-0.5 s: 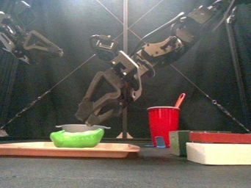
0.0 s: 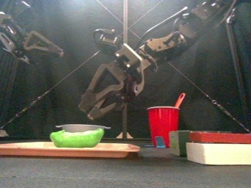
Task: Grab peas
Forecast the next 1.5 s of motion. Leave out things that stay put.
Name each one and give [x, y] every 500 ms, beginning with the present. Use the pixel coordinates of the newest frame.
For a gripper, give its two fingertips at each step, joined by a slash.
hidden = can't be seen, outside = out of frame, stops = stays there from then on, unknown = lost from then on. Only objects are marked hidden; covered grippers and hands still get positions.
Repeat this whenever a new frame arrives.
right gripper: [81, 110]/[91, 119] [84, 86]/[92, 99] [76, 121]/[86, 126] [73, 141]/[83, 139]

